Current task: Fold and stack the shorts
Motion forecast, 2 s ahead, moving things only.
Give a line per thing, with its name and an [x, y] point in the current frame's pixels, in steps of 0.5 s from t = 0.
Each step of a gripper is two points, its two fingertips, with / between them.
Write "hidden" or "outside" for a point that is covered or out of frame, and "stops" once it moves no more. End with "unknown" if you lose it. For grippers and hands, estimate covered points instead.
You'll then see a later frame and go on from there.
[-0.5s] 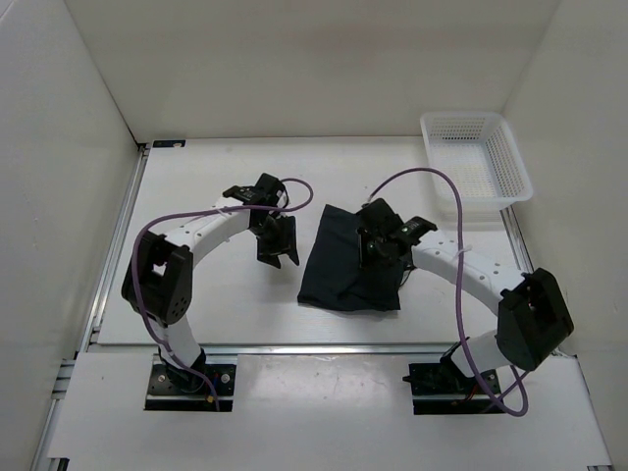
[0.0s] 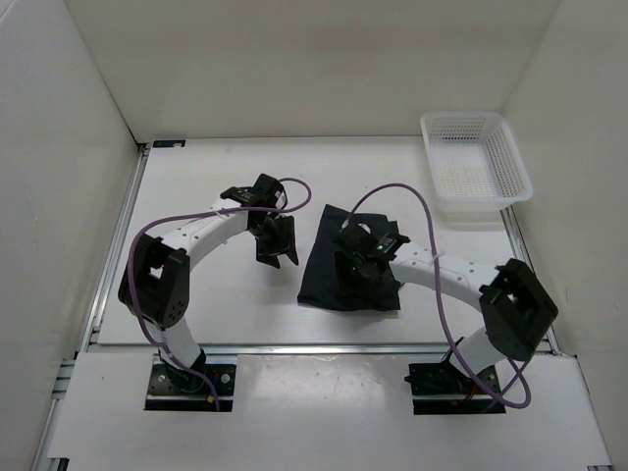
robot's right gripper: [344, 291]/[363, 288] [359, 288]/[359, 288] [376, 304]/[380, 303] [381, 287]/[413, 293] [393, 266]/[418, 279]

